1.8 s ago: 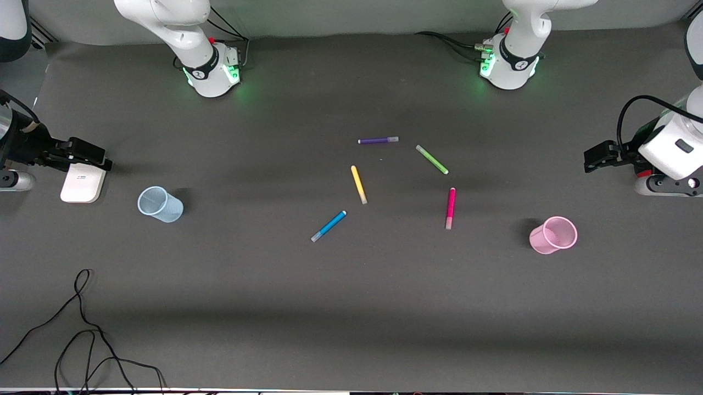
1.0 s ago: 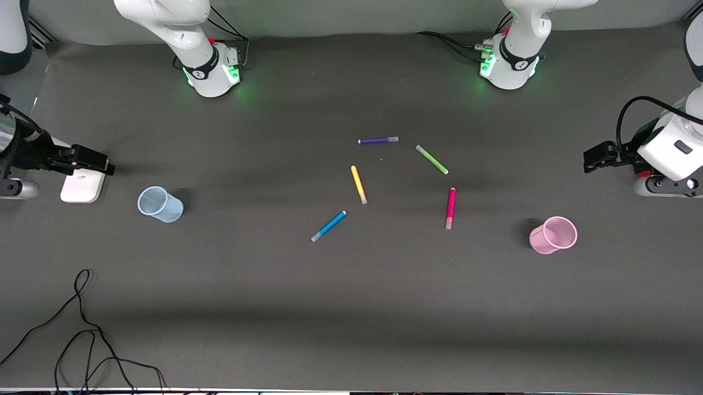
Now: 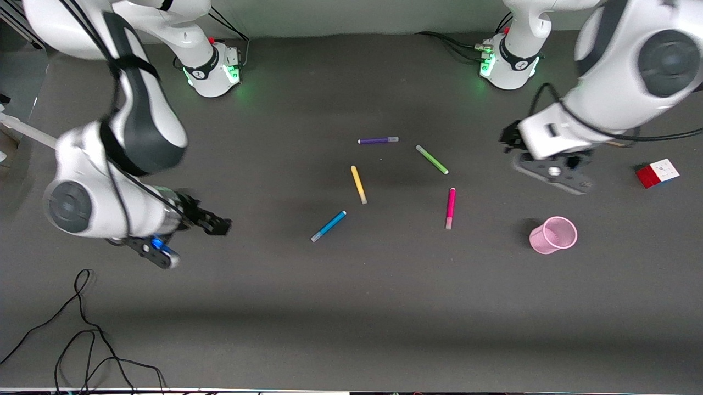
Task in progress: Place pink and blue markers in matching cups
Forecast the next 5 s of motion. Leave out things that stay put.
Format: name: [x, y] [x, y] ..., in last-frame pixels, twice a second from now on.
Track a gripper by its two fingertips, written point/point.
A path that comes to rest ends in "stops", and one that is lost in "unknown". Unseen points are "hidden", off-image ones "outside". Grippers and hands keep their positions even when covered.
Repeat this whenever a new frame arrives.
blue marker: [328, 226] [328, 226] [329, 226] [329, 227] [329, 228] [314, 223] [285, 213] [256, 204] [226, 202] [195, 200] [166, 198]
pink marker: [450, 208] [450, 208] [450, 208] [450, 208] [450, 208] hidden hidden hidden hidden hidden [569, 208]
robot's left gripper: [510, 150]/[550, 166] [459, 162]/[492, 175] [447, 179]/[476, 191] [441, 187]/[468, 198] [443, 188]/[464, 197] [449, 193]/[455, 195] [449, 197]/[454, 199] [490, 197]/[496, 198] [581, 174]/[588, 175] [579, 177]/[586, 178] [568, 189]/[575, 189]
robot's right gripper: [197, 204]/[227, 222] [261, 222]/[279, 248] [301, 220]/[315, 245] [308, 222]/[321, 246] [314, 229]/[321, 242] [314, 235]/[317, 241] [302, 239]/[305, 245] [232, 209]/[236, 216] [145, 207]/[149, 214] [102, 213]/[105, 220] [112, 210]/[115, 217]

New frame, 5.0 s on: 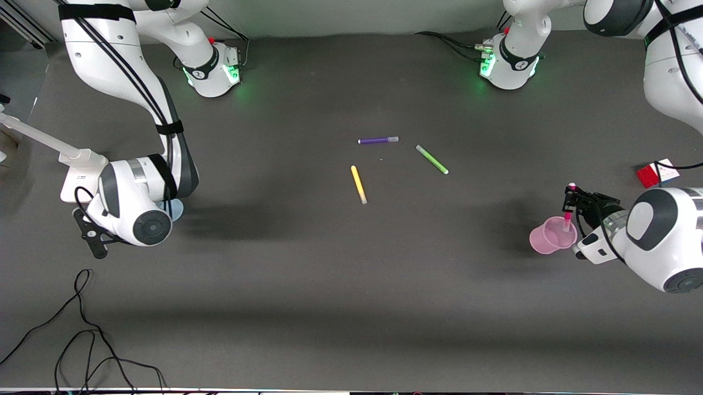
blue marker: [166, 198] hidden hidden hidden [153, 206] stops
pink marker: [569, 207] [566, 220] [564, 232] stops
robot's left gripper: [568, 189]/[575, 189] [560, 194]/[574, 194] [573, 207]/[609, 206] [603, 200]/[647, 198] [609, 181]/[655, 180] [599, 165]/[646, 164] [595, 164]/[642, 164] stops
robot's right gripper: [112, 211]/[115, 217] [118, 210]/[120, 216] [118, 206]/[123, 218] [112, 198]/[123, 228] [74, 180]/[93, 212] [56, 171]/[81, 200] [56, 164]/[82, 189] [72, 153]/[102, 168] [73, 149]/[111, 156] [87, 162]/[126, 165] [94, 151]/[132, 149]

